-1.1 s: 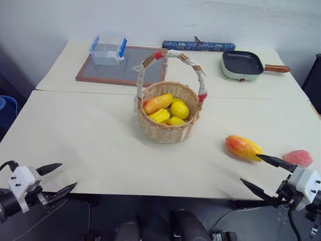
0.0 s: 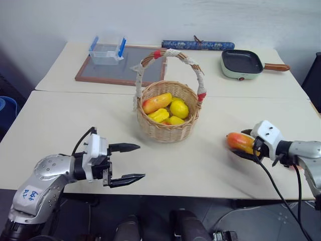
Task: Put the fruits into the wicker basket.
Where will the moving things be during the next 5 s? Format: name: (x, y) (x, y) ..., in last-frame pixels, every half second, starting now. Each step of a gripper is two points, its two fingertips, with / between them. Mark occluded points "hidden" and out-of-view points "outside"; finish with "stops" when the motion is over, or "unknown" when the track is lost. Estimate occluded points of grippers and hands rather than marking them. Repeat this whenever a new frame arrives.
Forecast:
red and yellow mango: (244, 145) (216, 133) (181, 121) (160, 114) stops
pink peach: (298, 159) (298, 159) (298, 159) (298, 159) (298, 159) (298, 159) (298, 159) (199, 111) (177, 104) (178, 108) (176, 108)
left gripper: (140, 147)/(145, 175) (138, 143)/(144, 170) (132, 139)/(139, 165) (130, 135)/(137, 159) (134, 131)/(139, 155) (136, 134)/(141, 159) (133, 134)/(140, 159) (124, 135)/(132, 157) (123, 134)/(133, 157) (125, 131)/(135, 154) (127, 127)/(137, 150)
right gripper: (240, 132)/(231, 151) (219, 117)/(207, 136) (193, 99)/(181, 121) (218, 104)/(202, 127) (319, 153)/(297, 173) (318, 138)/(291, 143) (302, 150)/(283, 152) (188, 98)/(183, 122) (163, 84)/(154, 110) (168, 85)/(159, 109) (179, 87)/(173, 102)

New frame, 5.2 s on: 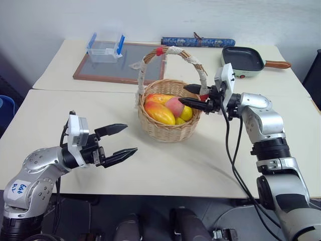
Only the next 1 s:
red and yellow mango: (160, 114) (215, 107) (249, 100)
pink peach: (175, 107) (235, 108) (270, 111)
wicker basket: (170, 100) (233, 98) (266, 97)
left gripper: (128, 126)/(138, 149) (137, 121)/(144, 144) (143, 118)/(149, 141)
right gripper: (183, 87)/(178, 99) (248, 91)/(244, 95) (283, 94)/(279, 97)

